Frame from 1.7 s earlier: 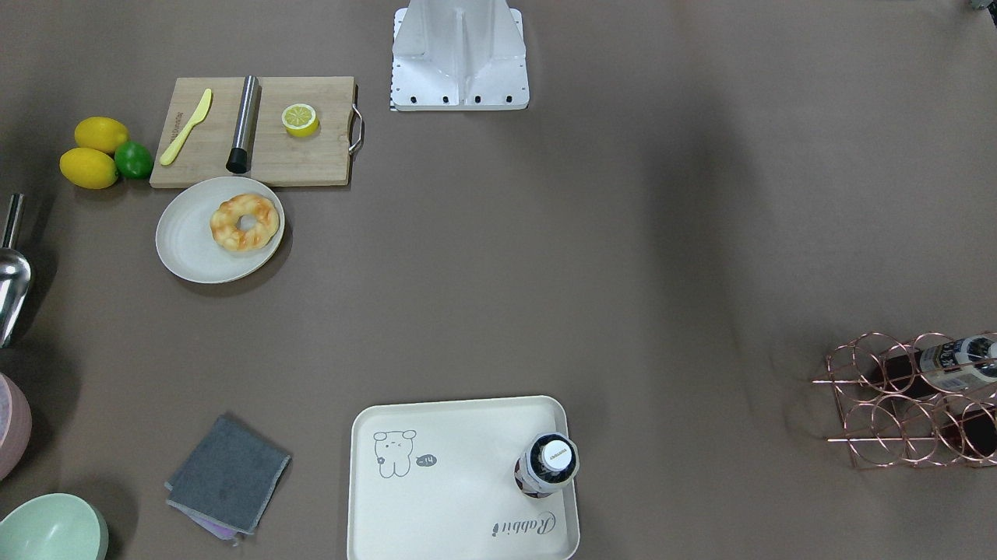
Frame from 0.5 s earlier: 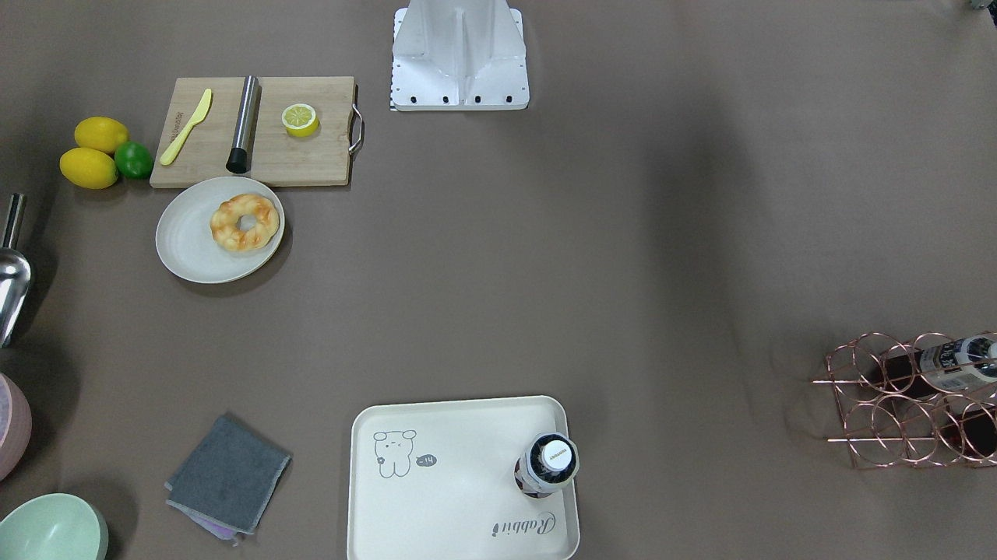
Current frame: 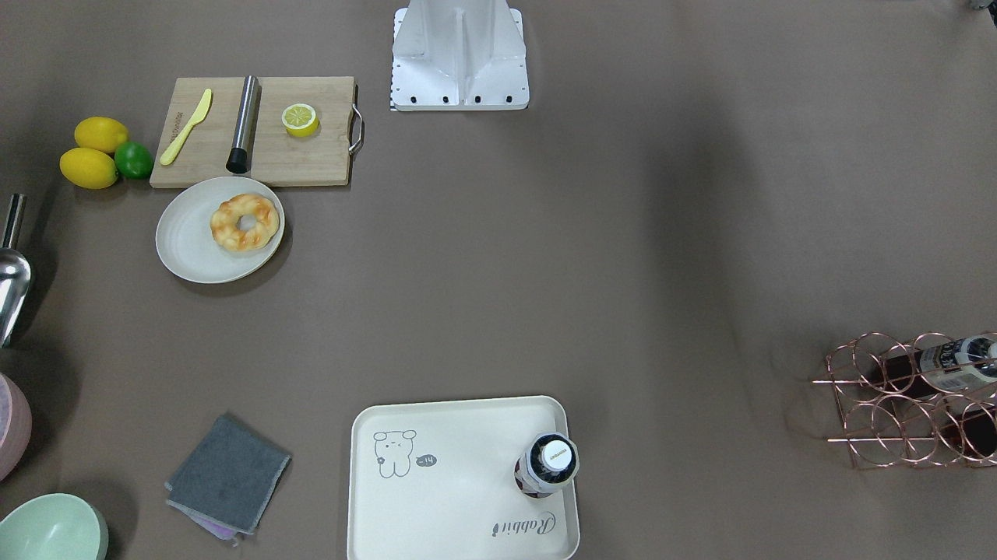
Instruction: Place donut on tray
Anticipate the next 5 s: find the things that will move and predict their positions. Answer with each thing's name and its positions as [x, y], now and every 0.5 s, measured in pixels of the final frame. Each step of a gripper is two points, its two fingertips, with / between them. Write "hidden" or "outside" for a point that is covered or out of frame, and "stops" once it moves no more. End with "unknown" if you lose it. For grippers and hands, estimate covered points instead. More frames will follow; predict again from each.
white round plate: [220, 230] [220, 230] [220, 230] [220, 230] [220, 230] [220, 230] [220, 230] [220, 230] [220, 233] [221, 235] [252, 237]
golden donut: [245, 222] [245, 222] [245, 222] [245, 222] [245, 222] [245, 222] [245, 222] [245, 223] [245, 229] [245, 235] [277, 239]
black robot gripper: outside outside outside [58, 238]/[59, 265] [116, 229]/[115, 256] [163, 222]/[160, 248] [168, 221]/[166, 246] [173, 220]/[171, 244] [171, 225]/[169, 240] [168, 230]/[167, 237] [196, 228]/[193, 235]

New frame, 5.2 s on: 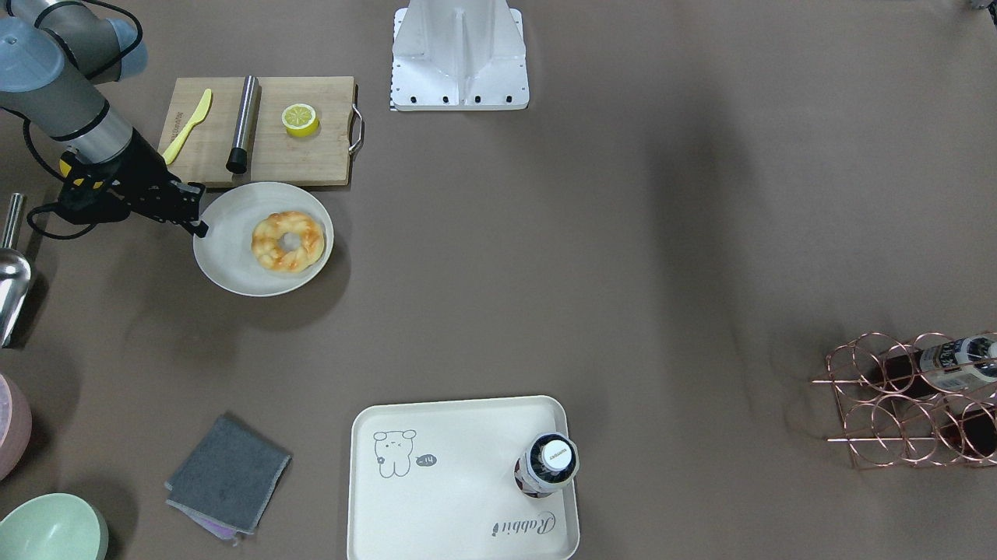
white round plate: [263, 238] [313, 296] [363, 354] [409, 410] [417, 436] [425, 462] [431, 478] stops
golden donut: [288, 241] [336, 302] [384, 364] [429, 422] [437, 449] [444, 476] [449, 492] stops
black robot gripper: [206, 227]/[202, 235] [259, 272]/[255, 280] [313, 317]/[308, 324] [364, 360]/[358, 368] [376, 384]/[370, 392] [389, 409]/[382, 417] [392, 414]/[384, 424] [383, 394]/[373, 408] [374, 373]/[361, 391] outside outside

